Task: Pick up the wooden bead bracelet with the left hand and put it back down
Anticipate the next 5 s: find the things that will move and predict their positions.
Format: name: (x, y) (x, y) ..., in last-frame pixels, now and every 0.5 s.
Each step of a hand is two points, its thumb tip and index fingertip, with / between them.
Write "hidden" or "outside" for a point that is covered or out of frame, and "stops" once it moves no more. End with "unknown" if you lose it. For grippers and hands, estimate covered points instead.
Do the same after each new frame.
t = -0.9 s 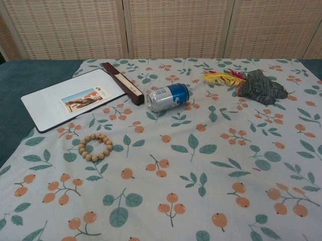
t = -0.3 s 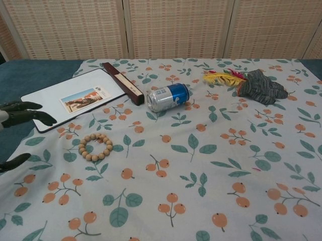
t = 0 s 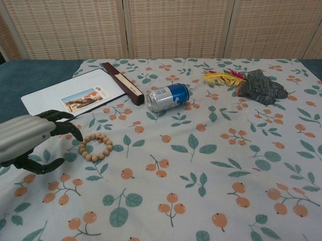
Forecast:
wooden bead bracelet: (96, 147) (95, 148) (80, 144) (56, 101) (12, 78) (23, 31) (16, 49) (16, 66) (25, 75) (31, 77) (35, 77)
left robot hand: (64, 160)/(82, 141) (76, 166)/(90, 153) (80, 156)/(84, 148) (52, 102)/(57, 98) (7, 71)/(6, 68) (10, 19)/(14, 22) (9, 38)/(12, 33) (10, 54)/(16, 46) (15, 61)/(27, 56) (19, 62)/(33, 58) (18, 62)/(38, 59)

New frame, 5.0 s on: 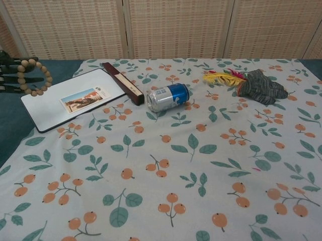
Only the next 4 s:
wooden bead bracelet: (35, 77) (35, 81) (38, 83) (39, 83) (33, 86) (30, 87) (33, 86) (30, 88) (55, 133)
left robot hand: (18, 62)/(38, 59) (22, 58)/(34, 61) (23, 66)/(36, 64) (29, 69)/(43, 67) (28, 69)/(43, 69) (24, 71)/(42, 70) (26, 74)/(46, 69) (22, 77)/(41, 68) (40, 117)/(63, 102)

